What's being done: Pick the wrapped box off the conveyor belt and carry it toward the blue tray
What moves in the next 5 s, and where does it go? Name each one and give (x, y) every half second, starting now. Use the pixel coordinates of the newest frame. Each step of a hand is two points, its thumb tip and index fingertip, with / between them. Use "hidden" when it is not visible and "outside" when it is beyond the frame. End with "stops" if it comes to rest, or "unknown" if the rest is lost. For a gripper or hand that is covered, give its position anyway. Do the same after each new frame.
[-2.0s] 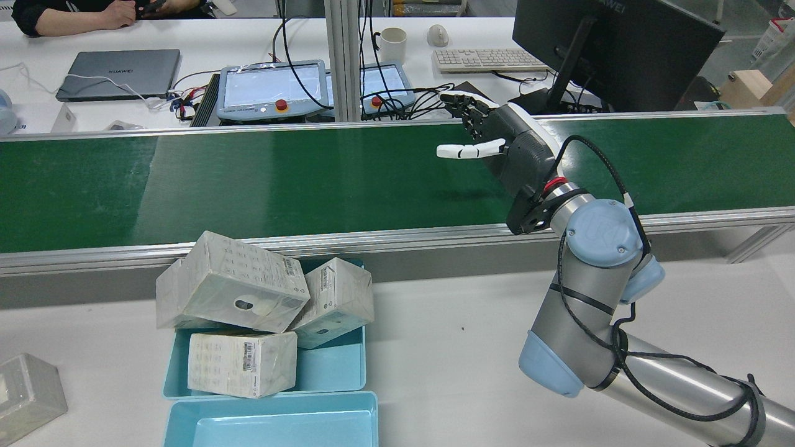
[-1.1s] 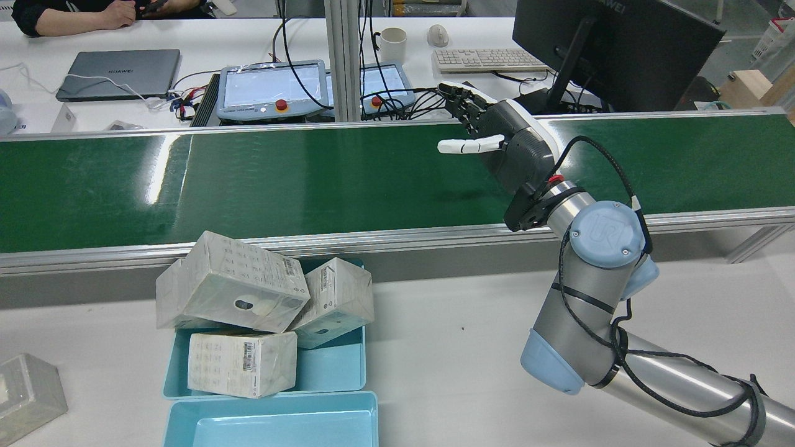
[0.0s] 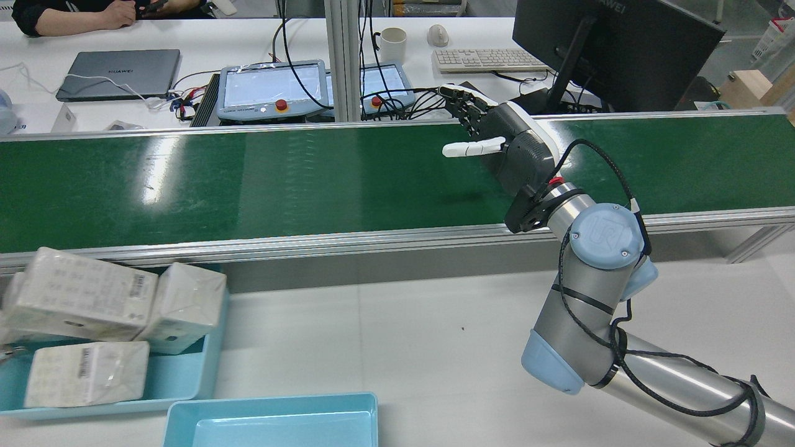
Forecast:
plastic-wrapped white box: hidden hidden hidden (3, 177) (8, 171) (18, 162) (31, 157) (49, 154) (71, 152) (92, 152) (112, 151)
light blue plastic tray: (109, 344) (32, 372) stops
light blue plastic tray: (272, 430) (272, 430) (272, 430) (272, 430) (272, 430) (272, 429) (283, 409) (286, 377) (282, 343) stops
plastic-wrapped white box: (82, 296) (2, 310) stops
plastic-wrapped white box: (180, 308) (37, 334) stops

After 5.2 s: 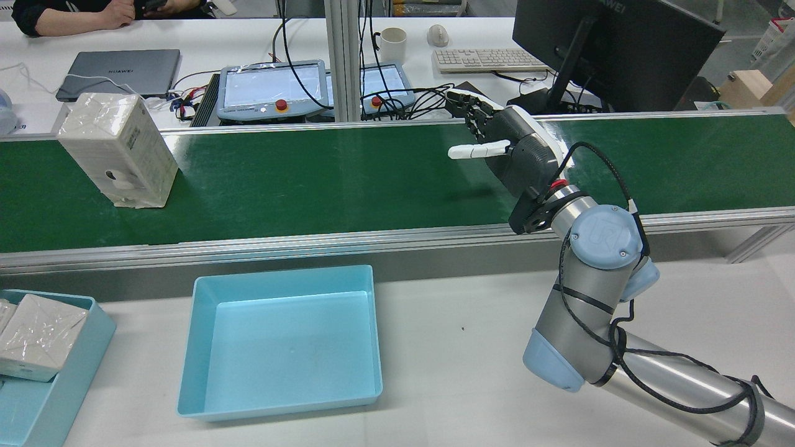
plastic-wrapped white box: (119, 150) (142, 149) (164, 148) (187, 147) (212, 145) (238, 144) (263, 143) (288, 142) (312, 141) (336, 140) (357, 140)
light blue plastic tray: (32, 372) (24, 385) (16, 397) (7, 410) hidden hidden hidden hidden hidden (72, 404) (82, 397)

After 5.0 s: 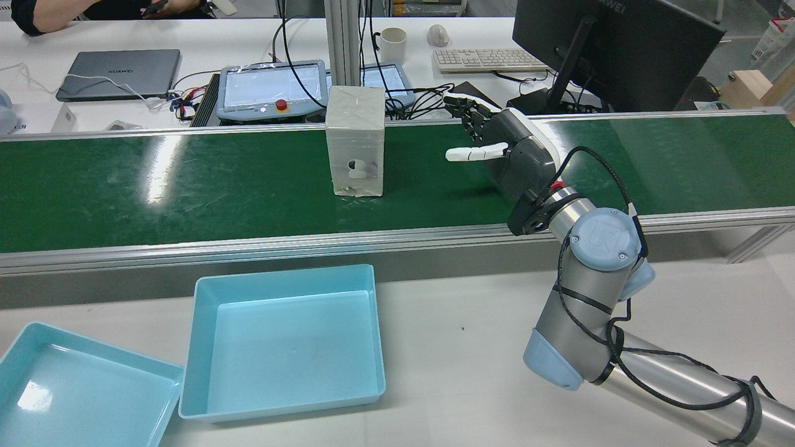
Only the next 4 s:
plastic-wrapped white box: (355, 140) (386, 139) (411, 138) (430, 138) (445, 135) (430, 129) (363, 145) (255, 216) (216, 242)
light blue plastic tray: (82, 397) (83, 397) (84, 396) (74, 413) (71, 436) hidden (238, 445) (204, 441) (199, 441)
metal reacher tongs: hidden hidden (11, 385) (7, 382) hidden (176, 443) (191, 435) (125, 423) hidden
five-fingered robot hand: (446, 155)/(443, 96) (445, 156)/(443, 98) (443, 155)/(442, 99) (441, 157)/(445, 101) (437, 160)/(446, 102) (422, 164)/(429, 95) (362, 185)/(364, 104) (265, 259)/(256, 161) (231, 289)/(215, 184)
human hand on the left: outside outside (123, 0)/(132, 4) (124, 0)/(134, 3) (119, 1)/(123, 4) (96, 2)/(89, 10) (96, 2)/(103, 16) (100, 3)/(111, 25) (106, 4)/(118, 26)
human hand on the right: (155, 1)/(145, 10) (156, 1)/(145, 10) (157, 1)/(145, 11) (157, 1)/(145, 11) (154, 1)/(141, 12) (138, 1)/(126, 12) stops

